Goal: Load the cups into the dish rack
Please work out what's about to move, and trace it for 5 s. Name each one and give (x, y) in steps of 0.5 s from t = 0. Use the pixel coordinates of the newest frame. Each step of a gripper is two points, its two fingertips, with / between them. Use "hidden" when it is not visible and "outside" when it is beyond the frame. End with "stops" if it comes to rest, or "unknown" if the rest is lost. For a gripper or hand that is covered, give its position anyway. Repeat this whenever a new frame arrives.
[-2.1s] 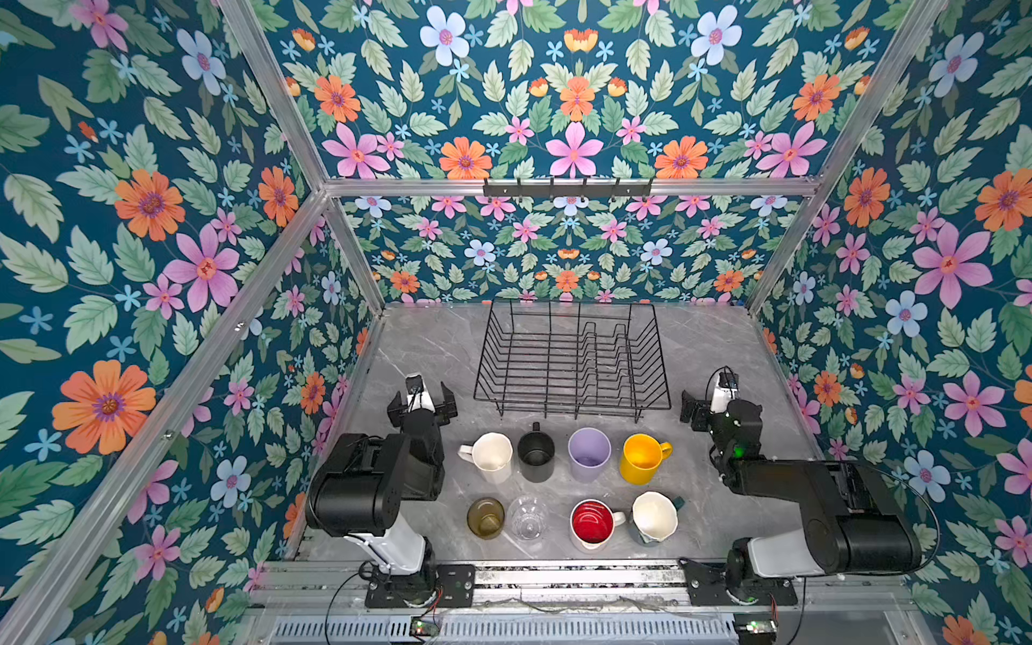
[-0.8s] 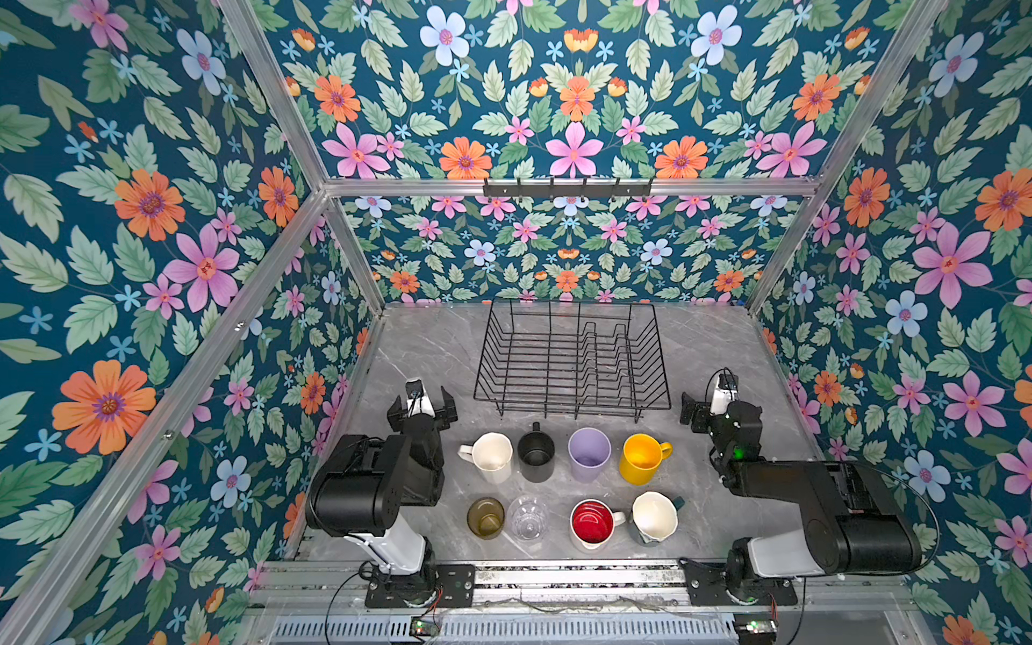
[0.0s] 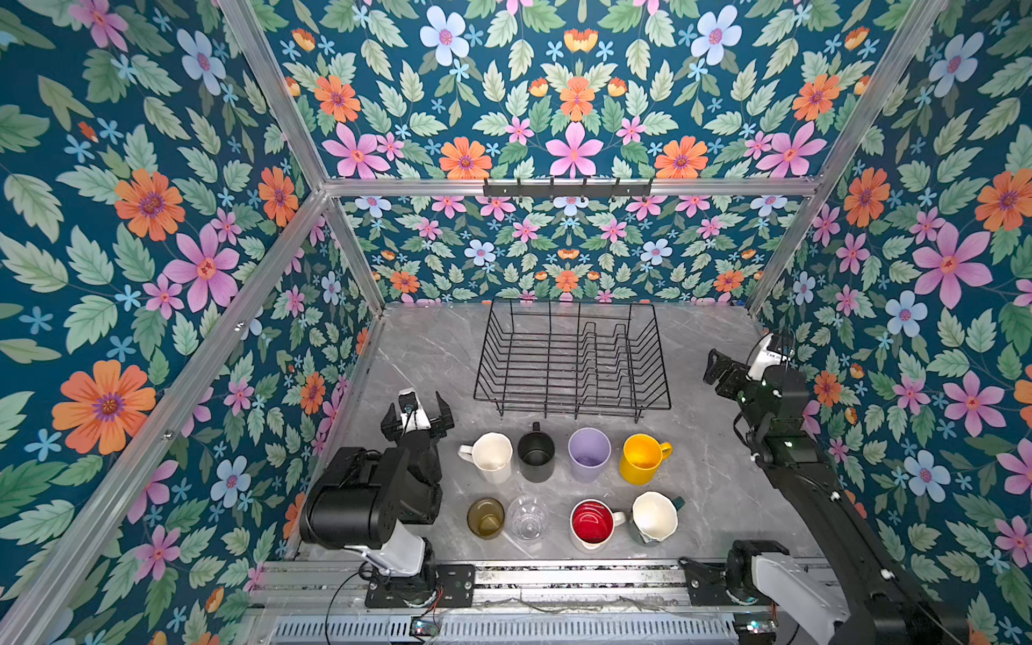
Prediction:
yellow mug: (642, 458) (642, 458) (642, 458) (642, 458) (642, 458) (646, 455) (662, 446) (680, 413) (623, 357) (582, 348) (559, 355)
robot's left gripper: (392, 405)/(434, 394) (364, 377)/(406, 354) (387, 349)/(429, 334) (398, 350)/(438, 336) (404, 351)/(442, 337) (408, 353)/(445, 339) (409, 351)/(446, 338) (437, 336)/(472, 338) (496, 333)/(507, 355) (524, 339)/(529, 367) (526, 340)/(531, 371)
robot's right gripper: (712, 353)/(752, 367) (698, 384)/(728, 397) (681, 425)/(709, 434) (661, 449)/(686, 455) (648, 451)/(669, 457) (658, 456)/(664, 457) (678, 457)/(681, 458) (702, 422)/(705, 424) (635, 359)/(636, 361) (594, 350)/(594, 351) (572, 358)/(573, 359)

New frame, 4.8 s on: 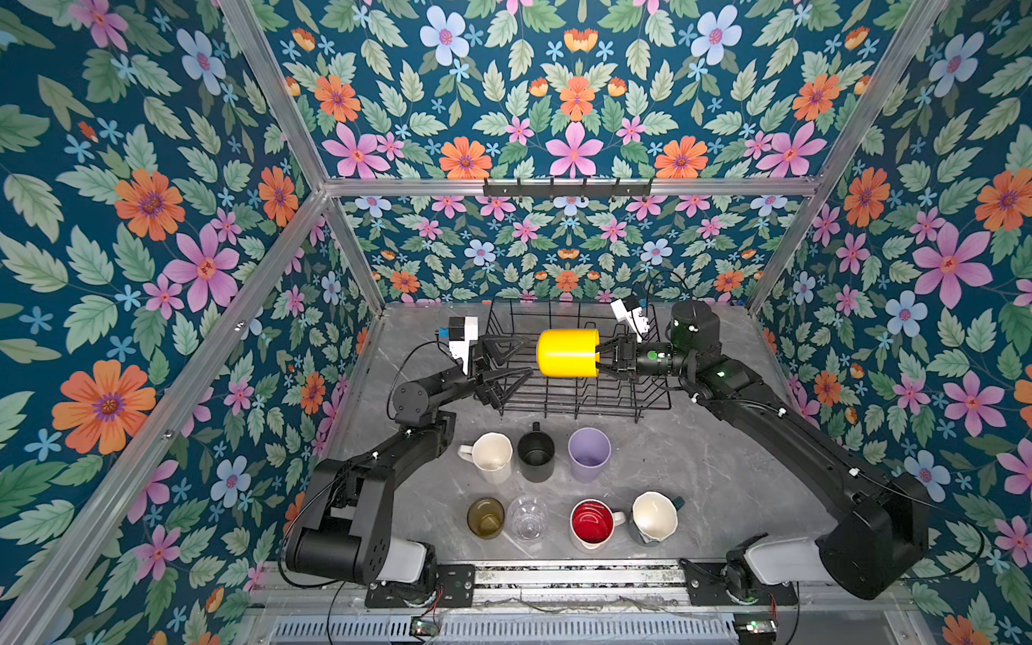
yellow mug: (568, 353) (546, 359) (528, 366) (520, 370) (518, 372) (518, 374) (518, 374) (518, 374) (516, 374) (513, 371) (511, 340)
robot's left gripper: (525, 340)/(530, 369) (525, 343)/(530, 375) (525, 346)/(530, 381) (525, 348)/(530, 382) (527, 349)/(530, 385) (529, 354)/(531, 388) (530, 355)/(532, 392) (531, 356)/(533, 390) (528, 355)/(530, 390) (522, 350)/(527, 386) (512, 322)/(528, 349)
robot's right gripper: (580, 356)/(581, 357) (560, 360)/(561, 361) (540, 369)/(541, 370) (533, 373)/(533, 374) (531, 373)/(532, 374) (532, 375)/(533, 376) (531, 375)/(532, 376) (531, 376)/(532, 377) (530, 376)/(532, 377) (530, 371)/(535, 376) (587, 354)/(596, 365)

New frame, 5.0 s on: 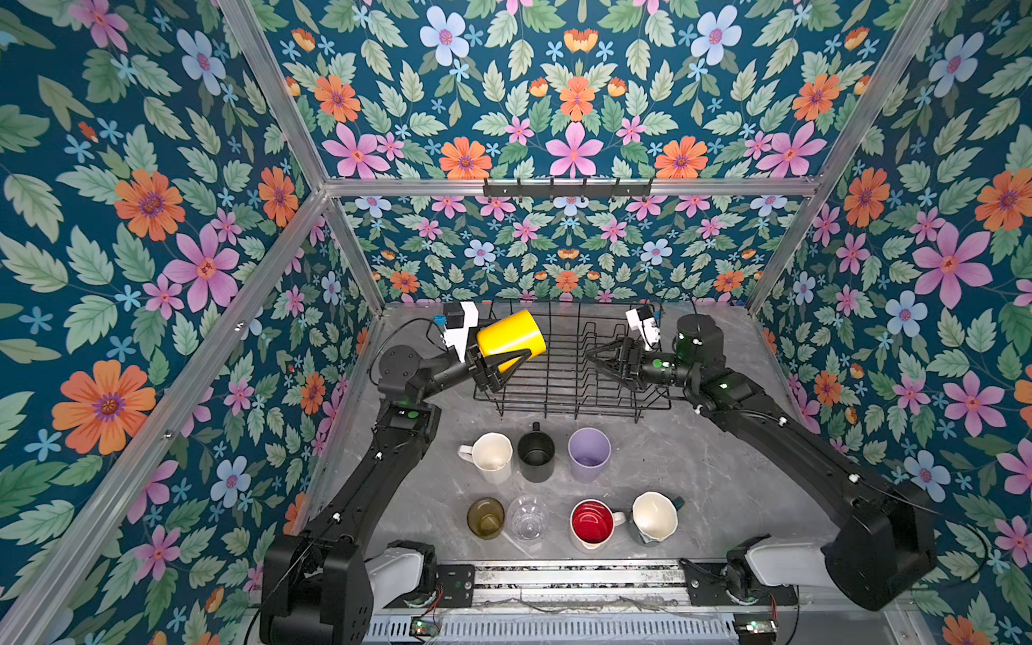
yellow mug: (511, 340) (520, 314) (524, 305) (522, 317) (521, 328) (521, 334) stops
robot's left gripper: (512, 322)/(528, 349) (512, 302)/(537, 314) (510, 300)/(539, 306) (512, 313)/(540, 321) (510, 323)/(537, 332) (511, 330)/(538, 339) (510, 329)/(541, 340) (513, 327)/(540, 337) (516, 325)/(542, 334) stops
robot's right gripper: (587, 354)/(596, 365) (622, 353)/(645, 362) (628, 366)/(655, 370) (632, 386)/(660, 389) (628, 390)/(654, 395) stops

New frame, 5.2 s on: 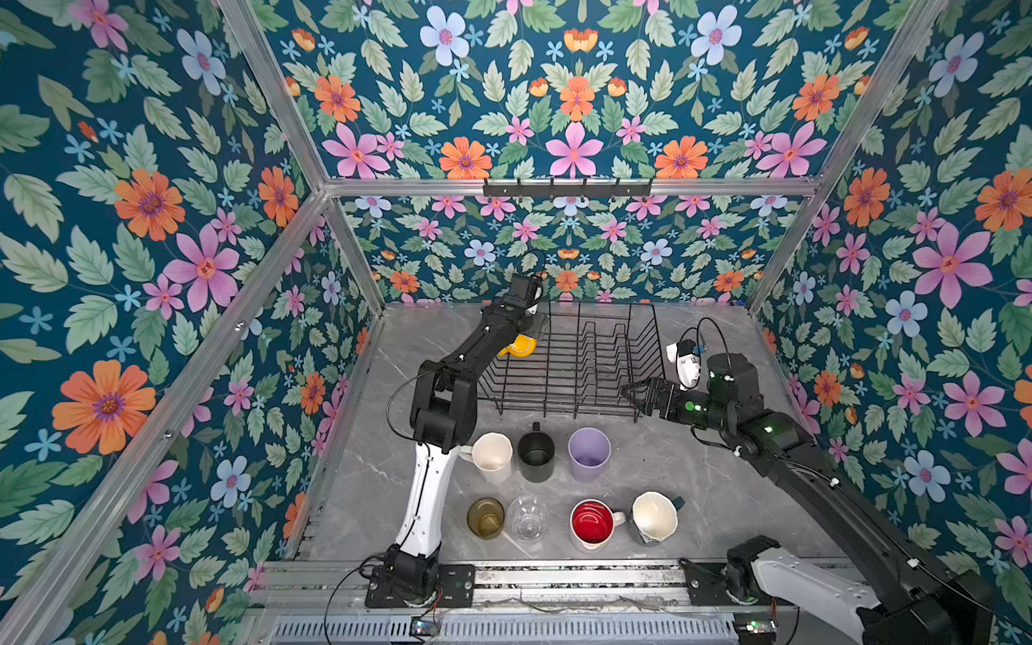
yellow mug: (521, 342) (521, 342) (521, 340) (521, 340) (521, 340) (521, 341) (522, 345) (521, 358) stops
robot's left gripper: (516, 316)/(540, 325) (519, 320)/(541, 327) (522, 313)/(538, 318) (520, 308)/(535, 312) (521, 304)/(531, 306) (521, 304)/(526, 305) (516, 309)/(535, 310) (518, 320)/(546, 323) (506, 339)/(539, 344) (511, 344)/(541, 349) (511, 348)/(544, 353)

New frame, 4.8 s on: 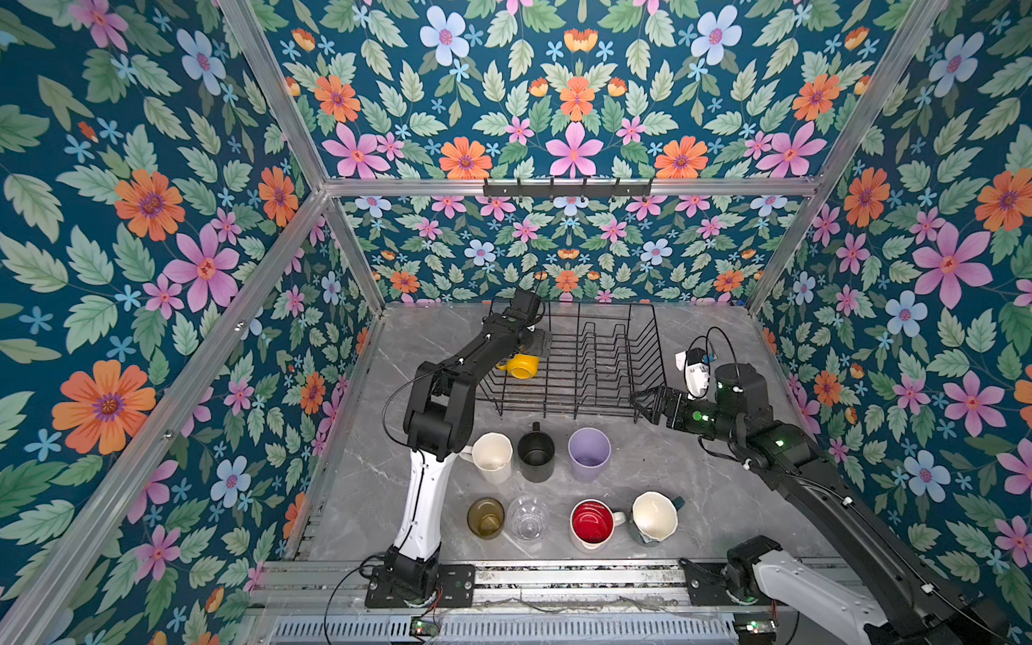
yellow mug: (521, 364) (522, 358) (522, 358) (522, 355) (553, 353) (571, 361) (579, 364) (582, 364) (584, 369) stops
robot's left gripper: (512, 344)/(545, 349) (505, 364)/(536, 371) (507, 363)/(536, 370) (507, 362)/(537, 369) (535, 354)/(561, 370) (563, 357)/(582, 384) (571, 356)/(589, 386) (574, 357)/(591, 388) (575, 360)/(591, 393) stops
robot's right gripper: (630, 398)/(655, 405) (630, 397)/(655, 405) (630, 397)/(655, 404) (629, 397)/(654, 405) (617, 377)/(640, 385) (603, 354)/(618, 364) (595, 360)/(604, 369) (603, 359)/(611, 368) (612, 355)/(619, 366) (600, 365)/(607, 374) (600, 373)/(601, 374)

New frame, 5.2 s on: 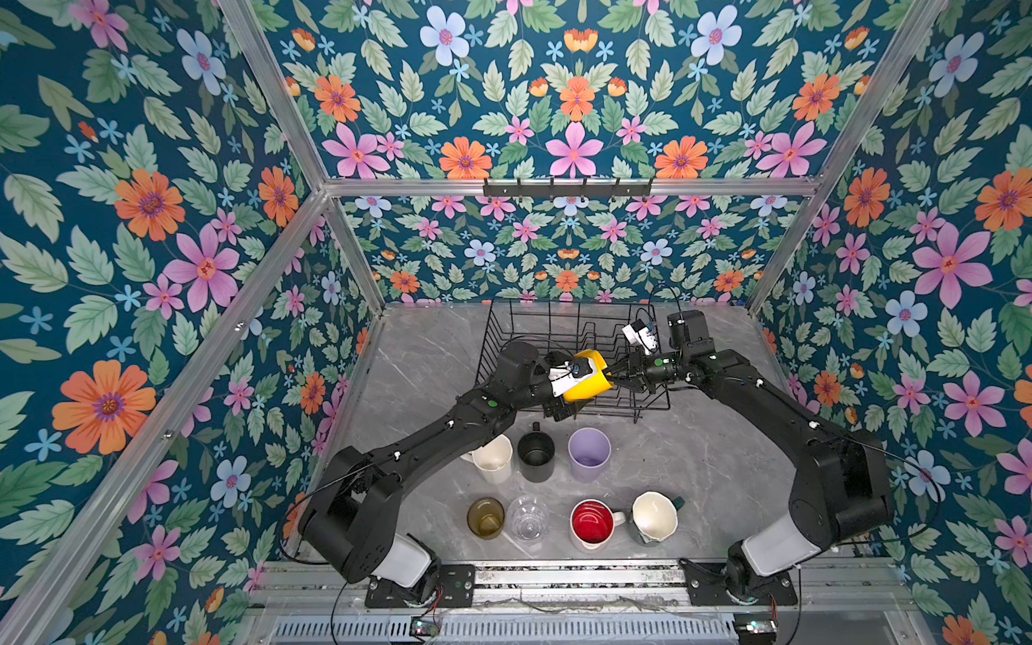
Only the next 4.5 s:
robot's left gripper: (580, 363)/(593, 398) (577, 355)/(593, 391) (571, 347)/(592, 388) (562, 350)/(586, 391) (564, 348)/(583, 392) (571, 352)/(585, 398) stops
robot's right gripper: (600, 375)/(601, 376) (601, 368)/(602, 369) (605, 369)/(606, 370) (621, 365)/(622, 366) (621, 369)/(621, 370) (611, 377)/(611, 379) (597, 382)/(597, 383) (592, 382)/(593, 383) stops

